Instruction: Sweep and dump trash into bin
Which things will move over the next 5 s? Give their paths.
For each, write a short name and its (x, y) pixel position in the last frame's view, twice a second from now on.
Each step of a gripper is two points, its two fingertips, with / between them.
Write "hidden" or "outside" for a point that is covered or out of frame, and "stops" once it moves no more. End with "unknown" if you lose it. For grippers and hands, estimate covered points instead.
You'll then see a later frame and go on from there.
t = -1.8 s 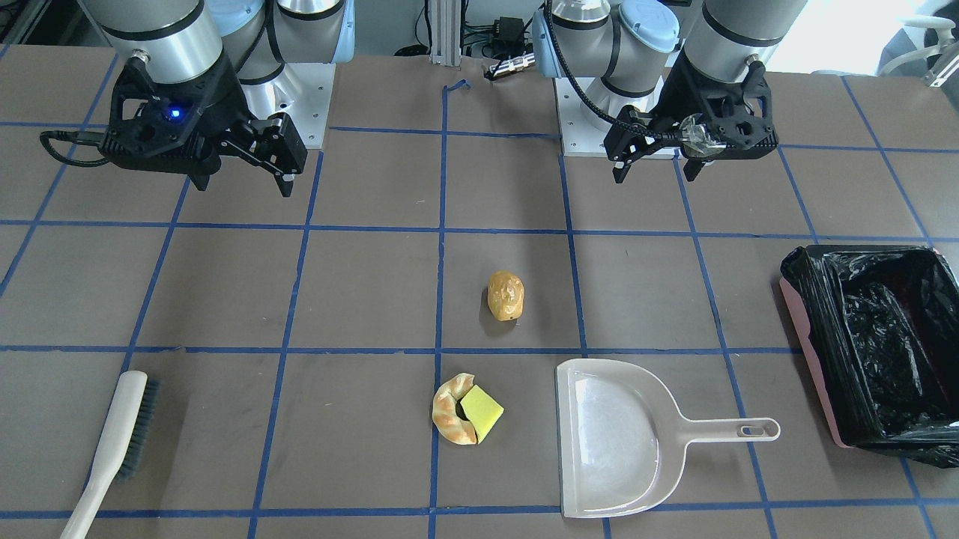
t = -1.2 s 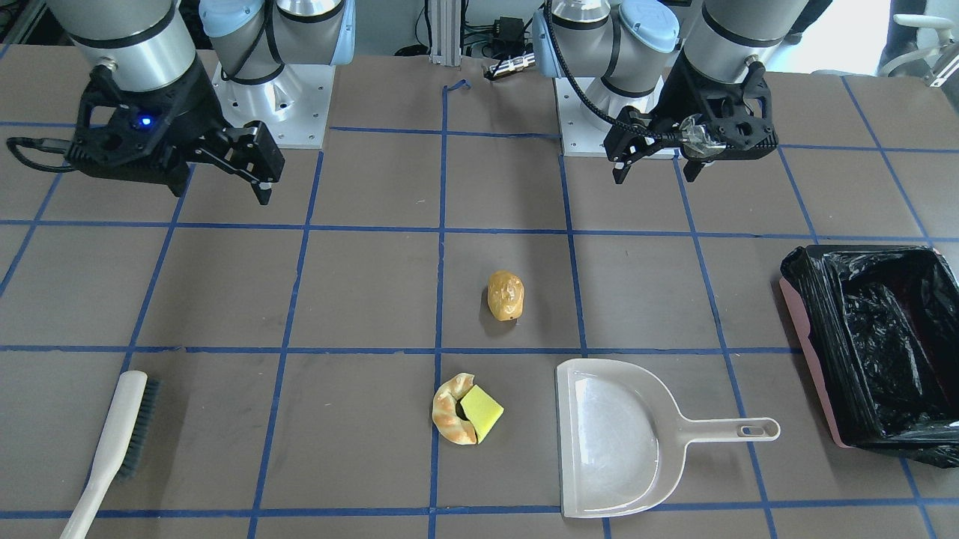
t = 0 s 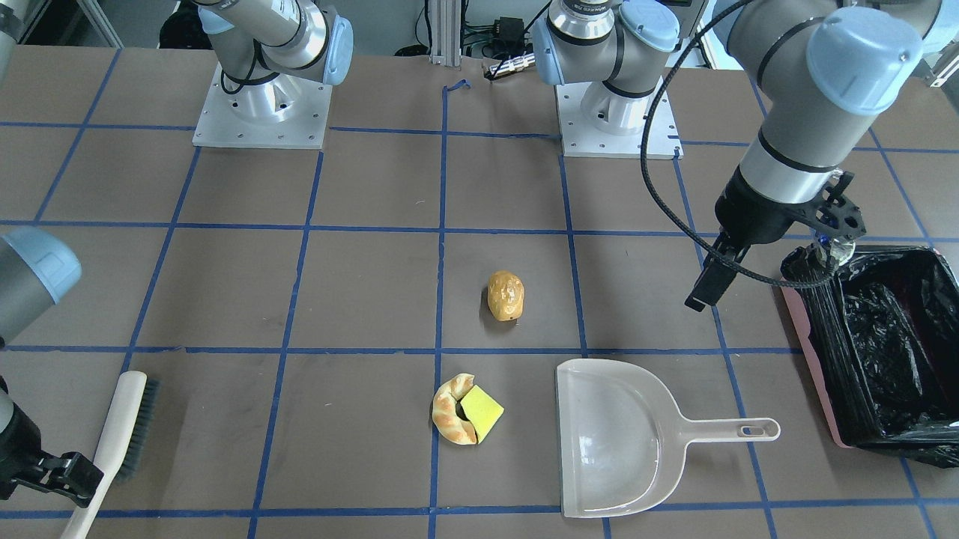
white hand brush: (114, 448) (114, 448) (114, 448) (127, 448) (180, 448) (232, 448) (301, 443) (365, 438) (411, 437) (460, 432) (510, 425)
curved croissant: (451, 409) (451, 409) (451, 409) (451, 409) (451, 409) (451, 409) (451, 409) (456, 411) (468, 416) (494, 423) (535, 433)
yellow sponge piece: (481, 412) (481, 412) (481, 412) (481, 412) (481, 412) (481, 412) (481, 412) (486, 415) (497, 422) (517, 433) (547, 451)
robot's left gripper: (712, 261)/(691, 306) (695, 289)/(690, 341) (719, 342)/(722, 399) (721, 384)/(728, 442) (721, 402)/(729, 461) (722, 417)/(726, 448) (728, 421)/(730, 442) (719, 420)/(722, 441) (707, 420)/(712, 441) stops
robot's right gripper: (86, 501)/(15, 493) (96, 527)/(26, 520) (96, 535)/(40, 531) outside/(68, 538) outside outside (295, 521)/(277, 516) (349, 506)/(332, 500) (398, 492)/(382, 485) (436, 498)/(420, 490) (495, 493)/(479, 484)

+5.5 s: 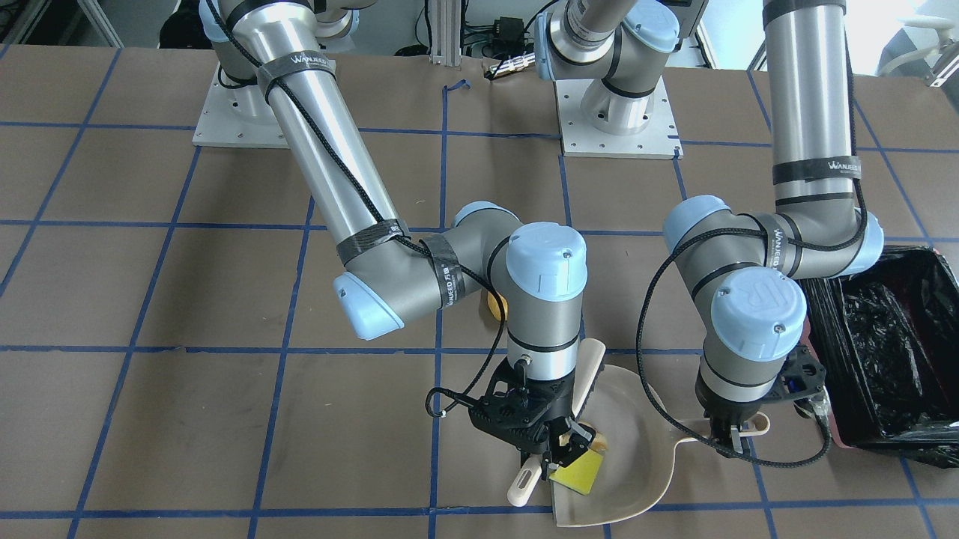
white hand brush: (560, 418) (500, 376) (439, 334) (407, 304) (413, 287) (432, 278) (438, 278) (447, 284) (466, 297) (491, 316) (515, 333)
white dustpan: (625, 439) (618, 439) (610, 440) (611, 429) (627, 399) (640, 360) (628, 336) (615, 345) (608, 346) (605, 342) (602, 338)
brown potato: (505, 295) (505, 295) (505, 295) (505, 295) (505, 295) (505, 295) (505, 295) (505, 295) (517, 303) (538, 317) (560, 329)
curved croissant: (575, 442) (565, 441) (554, 440) (553, 428) (568, 398) (583, 361) (574, 337) (561, 346) (563, 352) (575, 354) (586, 356)
yellow sponge piece: (577, 469) (568, 469) (560, 469) (560, 456) (576, 425) (590, 385) (579, 360) (566, 370) (567, 375) (579, 376) (589, 377)
robot's left gripper: (711, 420)/(717, 441) (710, 420)/(715, 442) (706, 421)/(711, 442) (688, 419)/(692, 440) (717, 390)/(721, 410) (724, 348)/(727, 367) (705, 322)/(708, 340) (693, 338)/(696, 355) (681, 328)/(684, 345) stops
robot's right gripper: (544, 472)/(527, 464) (506, 450)/(489, 442) (420, 394)/(404, 384) (372, 347)/(358, 338) (387, 333)/(374, 324) (406, 323)/(392, 314) (411, 321)/(398, 312) (423, 325)/(410, 316) (431, 335)/(418, 326) (461, 359)/(447, 350) (489, 378)/(476, 369)

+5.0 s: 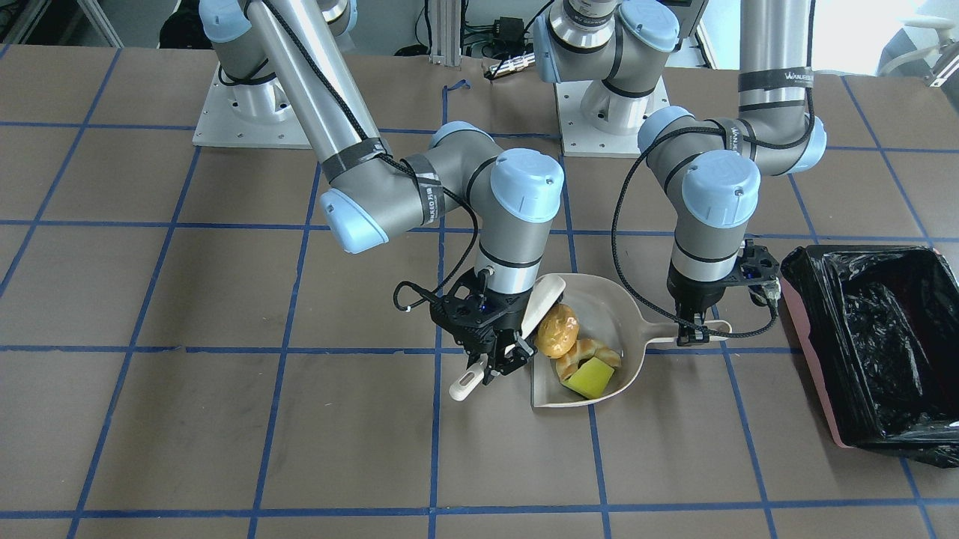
white hand brush: (514, 334) (522, 330) (523, 326) (416, 327) (313, 344) (215, 383) (116, 422) (114, 430) (117, 436) stops
white dustpan: (602, 338) (602, 338) (602, 338) (591, 334) (631, 319) (741, 290) (851, 261) (899, 264) (943, 268) (954, 288) (952, 312)
brown potato: (557, 329) (586, 325) (612, 322) (601, 317) (643, 303) (757, 277) (870, 250) hidden hidden hidden hidden
curved croissant: (586, 356) (589, 356) (591, 355) (579, 351) (619, 337) (728, 309) (838, 281) (892, 284) (943, 288) (954, 304) (951, 325)
yellow sponge piece: (589, 377) (590, 378) (589, 379) (577, 377) (616, 364) (728, 335) (839, 306) (893, 305) (943, 305) (953, 322) (950, 344)
robot's left gripper: (680, 327)/(682, 344) (680, 328)/(683, 345) (680, 329)/(683, 345) (672, 329)/(675, 345) (679, 324)/(683, 343) (809, 316)/(816, 336) outside outside outside outside outside
robot's right gripper: (486, 378)/(473, 369) (524, 375)/(511, 366) (499, 372)/(484, 364) (406, 381)/(390, 373) (272, 397)/(253, 390) (166, 441)/(145, 439) (101, 490)/(80, 490) (94, 523)/(73, 523) (104, 522)/(84, 522) (104, 518)/(84, 518) (109, 517)/(74, 517)

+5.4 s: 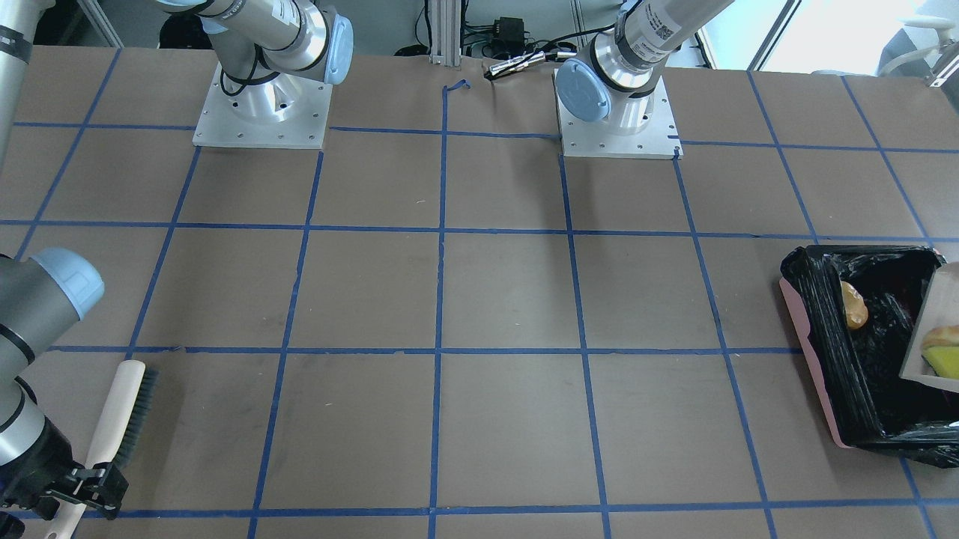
white dustpan: (952, 329) (955, 352) (955, 372) (922, 360) (890, 348) (829, 352) (721, 385) (659, 406) (630, 419) (627, 427) (624, 434)
curved croissant: (949, 340) (900, 347) (856, 353) hidden hidden hidden hidden hidden hidden hidden hidden
robot's left gripper: outside outside outside outside outside (951, 356)/(957, 377) (820, 383)/(825, 405) (739, 410)/(741, 431) (719, 426)/(720, 447) (715, 434)/(717, 455) (713, 435)/(715, 457)
robot's right gripper: (113, 514)/(56, 514) (111, 489)/(33, 491) (208, 348)/(122, 361) (264, 222)/(175, 238) (260, 182)/(174, 195) stops

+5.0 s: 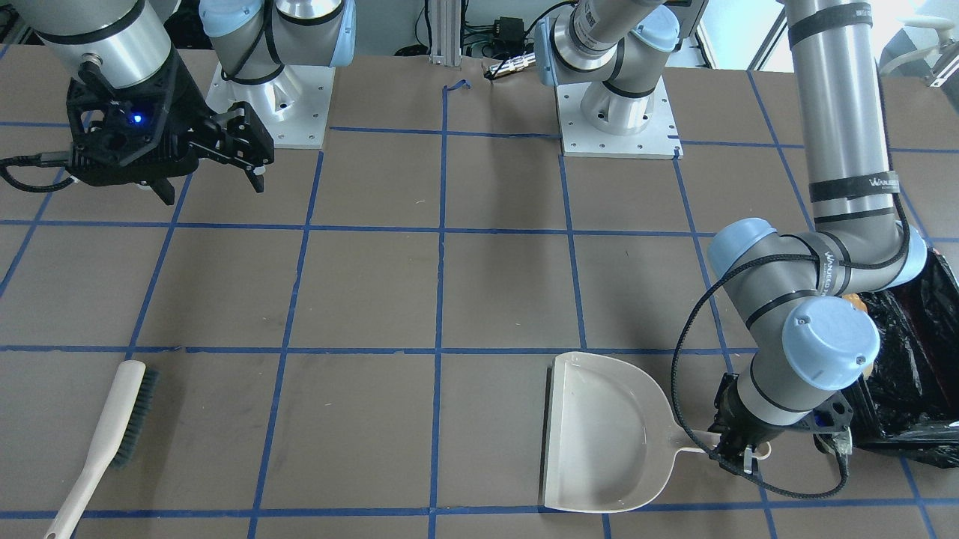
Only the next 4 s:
robot's left gripper: (714, 435)/(716, 457) (716, 433)/(718, 454) (732, 421)/(738, 459) (732, 387)/(724, 444) (736, 350)/(697, 393) (725, 315)/(664, 335) (734, 258)/(665, 268) (732, 217)/(661, 224) (703, 218)/(631, 222)

